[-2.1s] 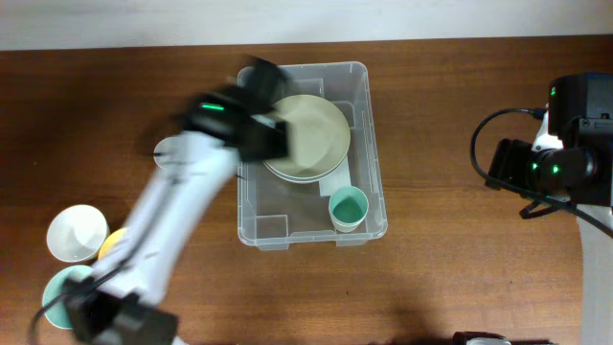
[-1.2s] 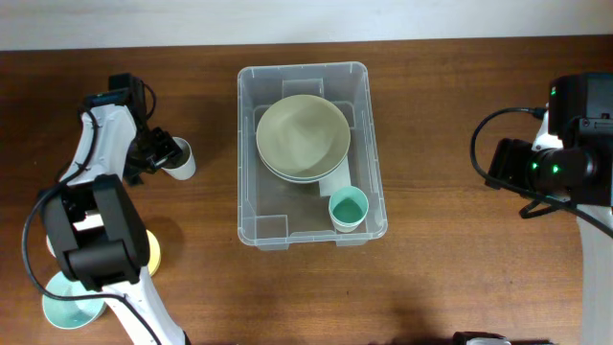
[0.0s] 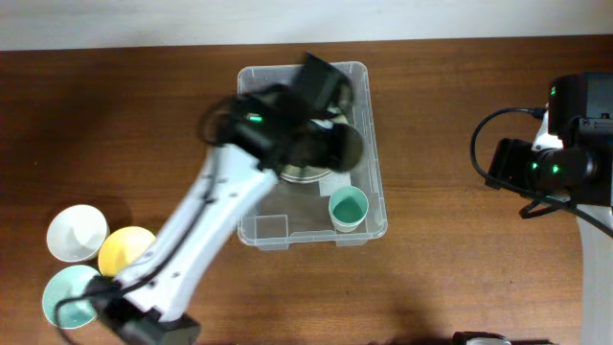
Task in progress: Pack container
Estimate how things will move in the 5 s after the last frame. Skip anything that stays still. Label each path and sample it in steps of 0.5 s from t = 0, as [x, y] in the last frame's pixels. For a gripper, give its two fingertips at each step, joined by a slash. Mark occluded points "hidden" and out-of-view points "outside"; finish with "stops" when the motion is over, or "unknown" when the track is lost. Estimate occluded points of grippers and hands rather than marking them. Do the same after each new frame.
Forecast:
grey cup: [343, 147] [345, 173] [347, 200] [349, 205] stops
small yellow bowl: [129, 256] [129, 256] [129, 256] [129, 256] [129, 256] [134, 254] [141, 251] [166, 227] [224, 186] [277, 202] [283, 208]
robot's left gripper: [330, 151]/[331, 151] [337, 186]/[337, 186] [320, 186]/[345, 191] [248, 157]/[281, 155] [110, 203]/[143, 180] [152, 257]/[181, 236] [166, 237]/[166, 237] [184, 207]/[184, 207] [267, 178]/[267, 178] [305, 205]/[305, 205] [284, 183]/[303, 184]

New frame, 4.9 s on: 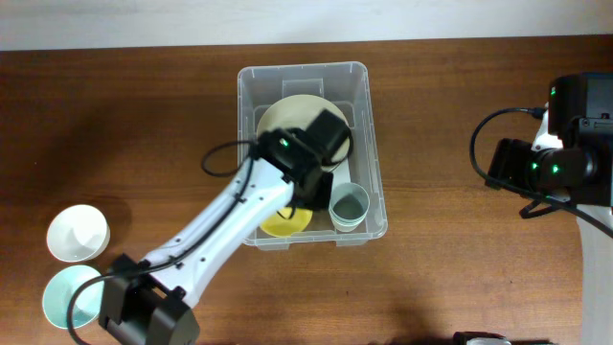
small white bowl: [78, 233] [78, 233] [78, 233] [80, 228] [100, 209] [160, 209] [221, 208] [282, 208] stops
robot's left gripper: [297, 198]/[312, 200] [103, 165]/[139, 143] [80, 228]/[105, 202] [106, 232]/[116, 222] [127, 198]/[127, 198] [255, 149]/[255, 149] [302, 193]/[302, 193] [271, 189]/[295, 191] [65, 230]/[102, 180] [86, 305]/[101, 257] [97, 288]/[107, 263]

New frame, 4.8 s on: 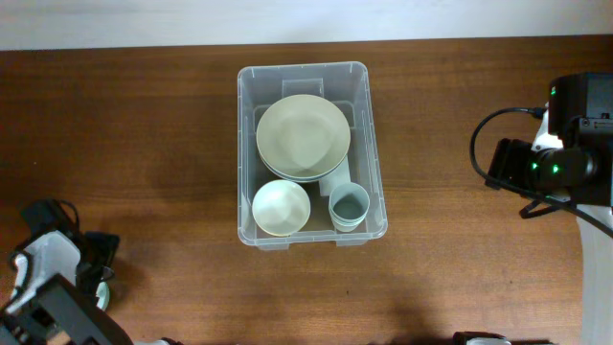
small mint green bowl: [78, 293] [86, 278] [137, 230] [207, 172] [284, 207] stops
robot's left gripper: [91, 300]/[108, 256] [103, 275]/[103, 274] [126, 190]/[126, 190] [293, 170]/[294, 170] [292, 186]/[311, 188] [137, 125]/[191, 105] [96, 129]/[151, 108] [118, 198]/[174, 183] [111, 225]/[171, 209] stops
robot's right gripper: [493, 171]/[539, 185] [493, 172]/[539, 185] [493, 172]/[539, 185] [493, 171]/[539, 185] [493, 171]/[539, 185] [449, 121]/[505, 132] [423, 101]/[476, 104] [445, 165]/[499, 176] [455, 206]/[509, 218] [457, 210]/[511, 222] [449, 208]/[500, 213]

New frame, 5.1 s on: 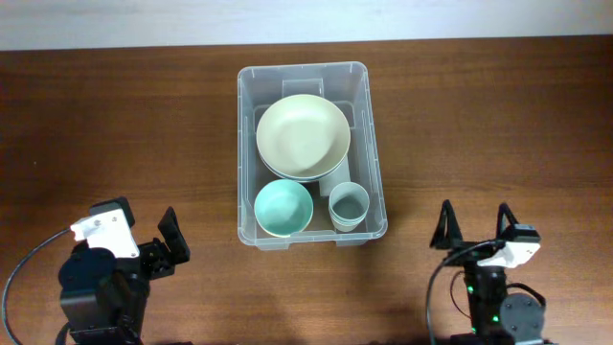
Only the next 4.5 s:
robot's left gripper: [113, 226]/[172, 210] [113, 226]/[172, 210] [113, 226]/[172, 210] [125, 232]/[184, 224] [144, 215]/[200, 215] [137, 215]/[194, 212] [151, 218]/[206, 218] stops
robot's right gripper: [446, 200]/[498, 203] [433, 208]/[482, 210] stops

